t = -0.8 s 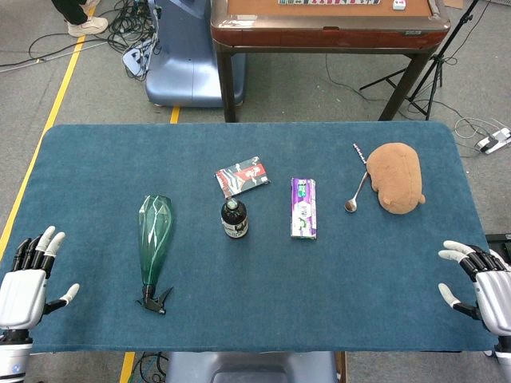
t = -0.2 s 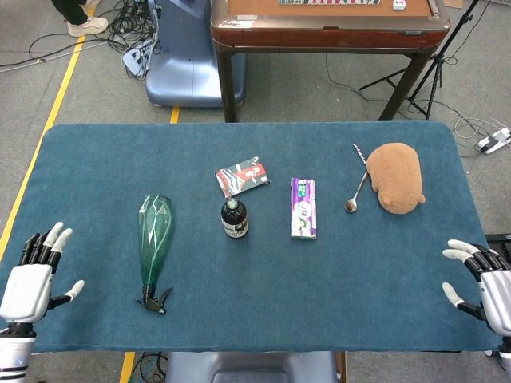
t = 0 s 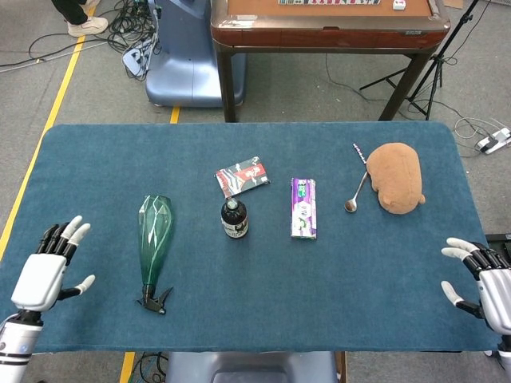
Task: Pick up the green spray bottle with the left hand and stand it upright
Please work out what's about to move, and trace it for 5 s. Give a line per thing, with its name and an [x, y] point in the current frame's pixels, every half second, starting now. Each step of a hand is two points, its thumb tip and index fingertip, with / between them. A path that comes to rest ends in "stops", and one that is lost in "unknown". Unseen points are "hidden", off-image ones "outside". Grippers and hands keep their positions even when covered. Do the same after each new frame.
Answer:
green spray bottle: [155, 247] [155, 247] [155, 247] [156, 247] [148, 245] [141, 251] [141, 251] [141, 251] [141, 250] [148, 246] [156, 229]
left robot hand: [93, 276]/[89, 225] [130, 264]/[145, 219] [161, 258]/[172, 217] [172, 253]/[181, 215] [157, 244]/[163, 210] [137, 247]/[137, 214] [133, 260]/[152, 226] [139, 269]/[162, 241] [149, 270]/[164, 252] [155, 267]/[168, 248] [164, 248]/[170, 223]

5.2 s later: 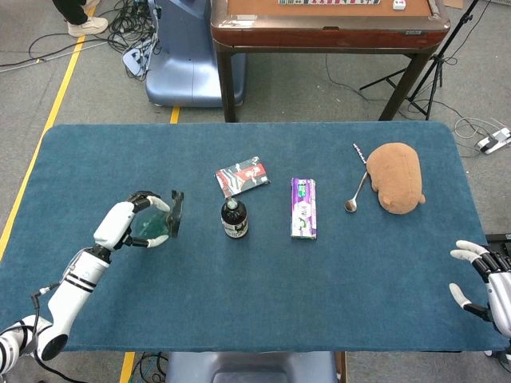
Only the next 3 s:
green spray bottle: [158, 220] [163, 215] [158, 219] [155, 208] [156, 216] stops
left robot hand: [168, 237]/[169, 210] [164, 223]/[153, 195] [158, 230]/[155, 206] [157, 236]/[133, 193] [156, 237]/[140, 188] [151, 238]/[131, 191] [134, 240]/[121, 190]

